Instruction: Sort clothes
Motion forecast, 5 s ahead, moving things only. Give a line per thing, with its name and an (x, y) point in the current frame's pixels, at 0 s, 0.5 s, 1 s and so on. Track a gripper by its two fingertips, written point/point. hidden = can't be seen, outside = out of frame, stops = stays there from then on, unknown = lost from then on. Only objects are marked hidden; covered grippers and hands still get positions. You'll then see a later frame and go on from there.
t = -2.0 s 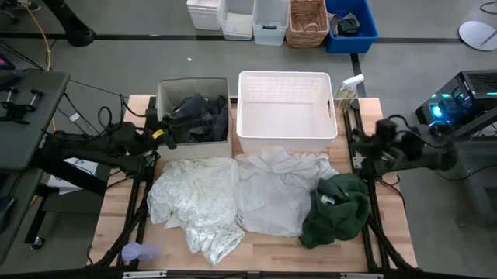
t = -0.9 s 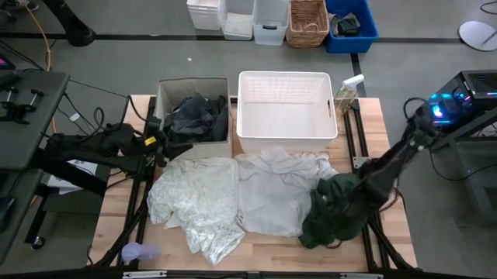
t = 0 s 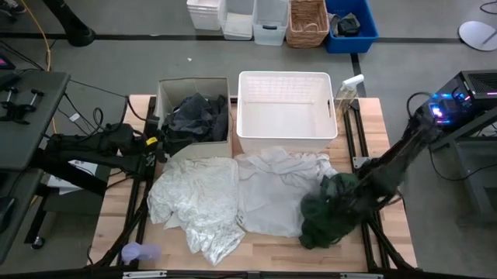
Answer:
dark green garment: (330, 210) (285, 148) (213, 87) (209, 97) (204, 108) (202, 117) (202, 119) (202, 119) (200, 119) (195, 119) (191, 119)
robot's left gripper: (192, 134)/(192, 141) (167, 103)/(159, 111) (109, 76)/(98, 89) (116, 78)/(104, 90) (119, 80)/(108, 92) (139, 84)/(132, 94) (143, 84)/(135, 94) (166, 91)/(164, 98) (197, 104)/(208, 111) (179, 111)/(187, 116) (183, 126)/(189, 130)
robot's right gripper: (334, 216)/(334, 215) (302, 125)/(302, 123) (229, 56)/(229, 54) (189, 69)/(189, 68) (189, 98)/(192, 85) (198, 119)/(198, 109) (195, 99)/(199, 89) (217, 107)/(221, 95) (225, 108)/(229, 95) (254, 88)/(257, 73) (290, 86)/(292, 68)

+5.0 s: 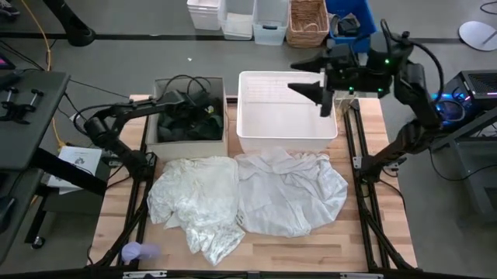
plain white shirt: (289, 192) (289, 192) (289, 192) (289, 192) (289, 192) (281, 148) (287, 100) (294, 88) (277, 115) stops
robot's left gripper: (183, 126)/(189, 130) (192, 92)/(198, 97) (191, 89)/(195, 93) (192, 89)/(195, 94) (209, 91)/(211, 96) (195, 79)/(194, 85) (197, 78)/(196, 85) (195, 77)/(194, 83) (194, 76)/(192, 83) (201, 82)/(200, 89) (220, 146)/(221, 155)
robot's right gripper: (290, 86)/(292, 68) (289, 151)/(288, 135) (280, 194)/(277, 179) (281, 194)/(288, 183) (286, 193)/(287, 192) (284, 169)/(284, 169) (341, 39)/(341, 39) (291, 85)/(291, 85) (282, 103)/(282, 103) (286, 116)/(291, 109) (288, 109)/(296, 98)

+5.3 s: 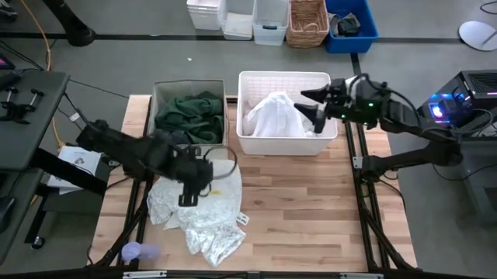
crinkled off-white garment: (198, 205) (198, 205) (199, 205) (223, 185) (260, 138) (262, 95) (269, 86) (279, 99) (288, 112) stops
small white cloth with tag: (210, 212) (210, 212) (210, 212) (216, 212) (224, 212) stops
robot's left gripper: (204, 175)/(203, 188) (192, 193)/(194, 208) (190, 196)/(197, 206) (229, 190)/(229, 190) (225, 21)/(225, 21) outside (299, 30)/(299, 30) (307, 84)/(307, 86) (273, 112)/(273, 127) (248, 187)/(245, 202) (218, 196)/(221, 209)
robot's right gripper: (295, 105)/(301, 93) (301, 105)/(306, 93) (301, 107)/(306, 95) (301, 107)/(307, 95) (301, 103)/(308, 92) (339, 76)/(345, 65) (348, 85)/(353, 74) (341, 95)/(346, 84) (340, 96)/(345, 85) (331, 104)/(336, 93) (324, 109)/(329, 97)

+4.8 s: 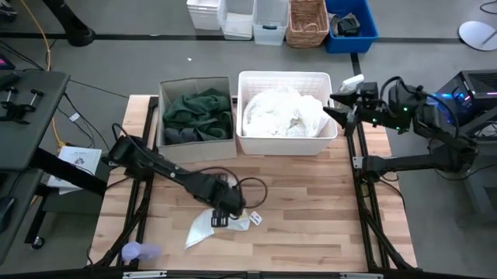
small white cloth with tag: (222, 212) (222, 212) (220, 212) (253, 153) (282, 102) (273, 113) stops
robot's left gripper: (226, 195)/(226, 209) (221, 202)/(225, 213) (217, 198)/(219, 204) (267, 153)/(267, 154) (278, 92)/(279, 94) (275, 97)/(281, 109) (246, 137)/(248, 142) (205, 142)/(205, 142) (196, 148)/(196, 148) stops
robot's right gripper: (323, 108)/(329, 97) (324, 109)/(329, 97) (324, 109)/(329, 97) (324, 106)/(330, 95) (324, 105)/(330, 96) (324, 107)/(329, 97) (321, 126)/(322, 121) (312, 142)/(312, 142) (316, 144)/(316, 144) (319, 143)/(319, 143) (320, 156)/(320, 156)

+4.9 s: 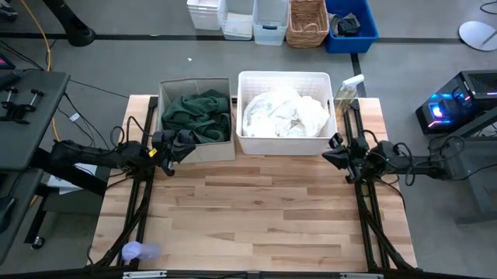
robot's right gripper: (322, 155)/(322, 155) (312, 162)/(312, 162) (310, 166)/(310, 166) stops

